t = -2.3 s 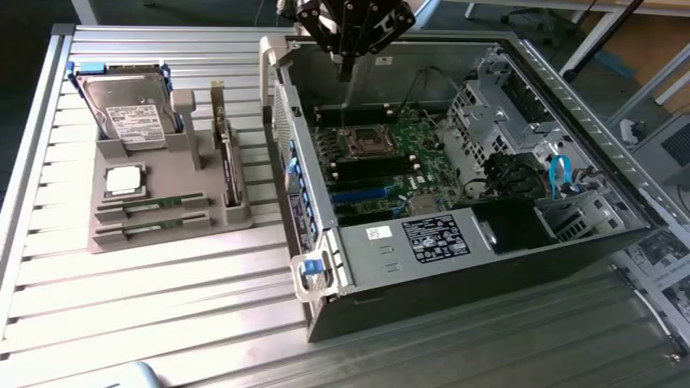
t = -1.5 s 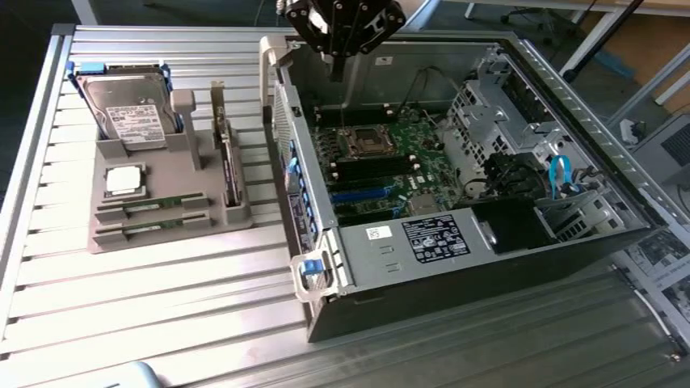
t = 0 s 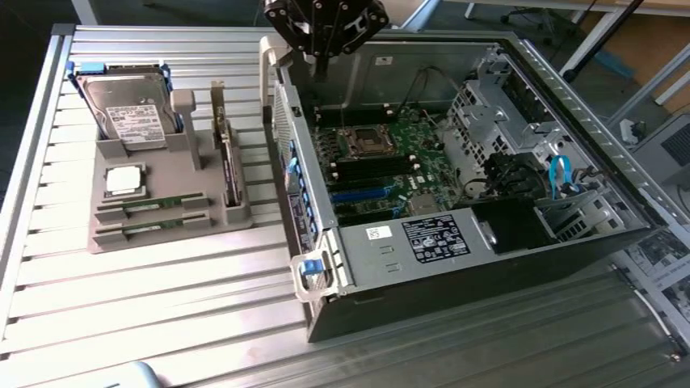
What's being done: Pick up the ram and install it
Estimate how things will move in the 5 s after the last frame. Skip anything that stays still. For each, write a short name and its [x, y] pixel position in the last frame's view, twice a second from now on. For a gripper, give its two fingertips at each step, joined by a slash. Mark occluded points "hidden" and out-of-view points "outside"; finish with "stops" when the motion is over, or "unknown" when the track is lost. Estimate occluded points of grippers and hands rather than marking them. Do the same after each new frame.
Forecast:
gripper: [320, 78]/[319, 78] [315, 78]/[315, 78] [310, 79]/[310, 79] [306, 79]/[305, 79] [302, 79]/[301, 79] [297, 79]/[296, 79] [294, 79]/[293, 79] [290, 79]/[290, 79] [287, 80]/[286, 80] stops

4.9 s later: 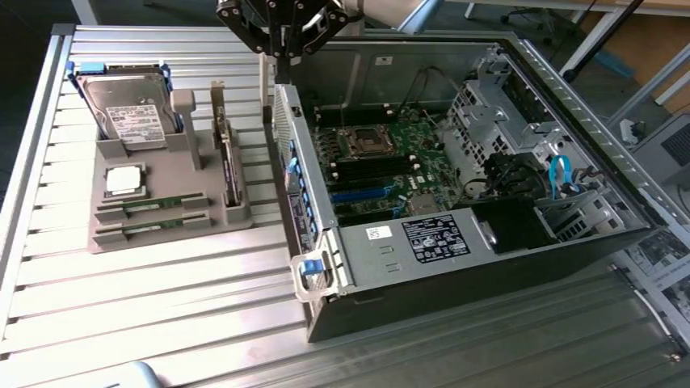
gripper: [284, 80]/[283, 80] [282, 80]/[281, 80] [279, 80]/[279, 80] [277, 80]/[276, 80] [274, 80]/[273, 80] [270, 80]/[270, 80] [266, 80]/[265, 80] [263, 81]/[262, 81] [260, 81]/[259, 81] stops

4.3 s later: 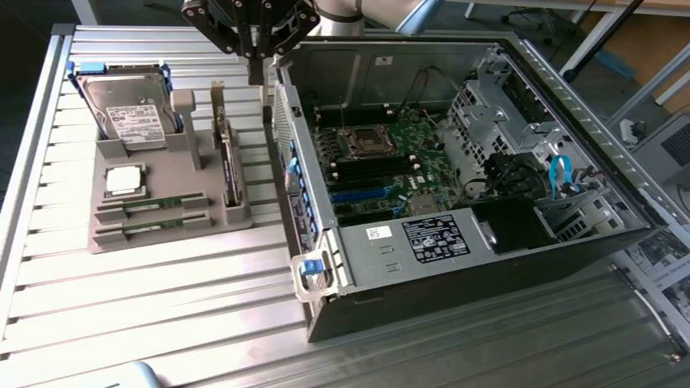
gripper: [258, 81]/[258, 81] [256, 81]/[255, 81] [253, 81]/[252, 81] [247, 81]/[246, 81] [243, 81]/[243, 81] [239, 82]/[238, 82] [235, 82]/[234, 82] [232, 82]/[231, 82] [227, 82]/[227, 82] [223, 82]/[223, 82] [218, 83]/[217, 83]

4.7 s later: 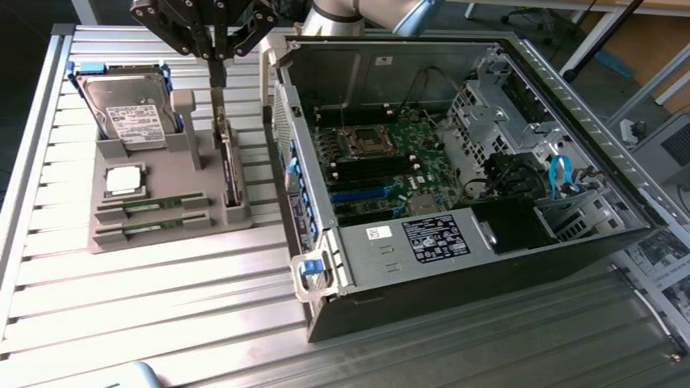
gripper: [221, 83]/[220, 83] [215, 83]/[215, 83] [210, 83]/[209, 83] [203, 83]/[203, 83] [198, 84]/[197, 84] [193, 84]/[192, 84] [188, 84]/[187, 84] [183, 84]/[183, 84] [178, 85]/[177, 85] [172, 85]/[171, 85] [165, 85]/[164, 85]

